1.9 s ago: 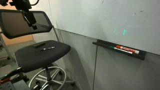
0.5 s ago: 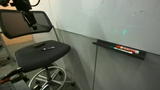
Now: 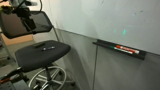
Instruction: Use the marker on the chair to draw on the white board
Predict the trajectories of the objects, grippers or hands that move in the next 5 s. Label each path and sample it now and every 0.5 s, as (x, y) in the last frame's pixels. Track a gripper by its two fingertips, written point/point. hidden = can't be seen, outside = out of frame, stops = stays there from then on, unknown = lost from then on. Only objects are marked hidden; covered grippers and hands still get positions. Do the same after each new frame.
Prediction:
gripper: (35, 34)/(29, 32) (33, 39)/(26, 37) (34, 43)/(27, 43) (36, 40)/(33, 39) (40, 43)/(39, 41) (40, 50)/(40, 48) (43, 48)/(42, 46) (47, 48)/(46, 46) (49, 49)/(48, 47) (50, 49)/(49, 48) (51, 49)/(50, 49)

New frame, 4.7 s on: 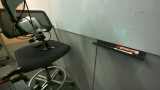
purple marker: (48, 49) (49, 48) (49, 46) (48, 42) (48, 37) (50, 31) (52, 25) (57, 21) (60, 16) (62, 12) (61, 11)
gripper: (50, 49)/(50, 49) (51, 49)/(51, 49) (51, 48)/(51, 48) (50, 45)/(50, 44) (51, 38)/(51, 38) (53, 31)/(52, 31) (54, 26)/(54, 26) (59, 22)/(59, 22) (63, 17)/(63, 17) (66, 12)/(65, 12) (64, 13)/(63, 13)

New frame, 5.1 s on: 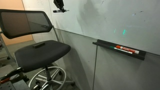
purple marker: (60, 11) (63, 7) (64, 5) (66, 3) (67, 1) (69, 2) (71, 2) (72, 3) (73, 1) (73, 0) hidden
gripper: (64, 12)/(63, 12) (67, 8)/(66, 8) (69, 6)/(67, 7) (70, 5)/(69, 5) (71, 1)/(70, 1) (72, 2)/(70, 2) (74, 2)/(72, 3) (76, 2)/(75, 2) outside outside outside

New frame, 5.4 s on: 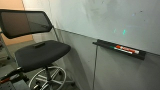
purple marker: hidden (61, 3) (57, 7) (50, 16) (42, 25) (37, 33) (32, 40) (30, 46) (30, 51) (31, 54) (34, 53)
gripper: outside outside (62, 5)/(61, 5) (54, 16)/(52, 16) (47, 25)/(45, 25) (42, 32)/(41, 31) (37, 39)/(35, 38) (33, 46)/(31, 45) (32, 51)/(30, 51) (35, 53)/(33, 53) (38, 53)/(35, 52)

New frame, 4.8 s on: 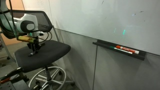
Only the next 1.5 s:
gripper: (36, 53)/(35, 53) (39, 52)/(33, 51) (40, 52)/(32, 50) (40, 46)/(32, 45)

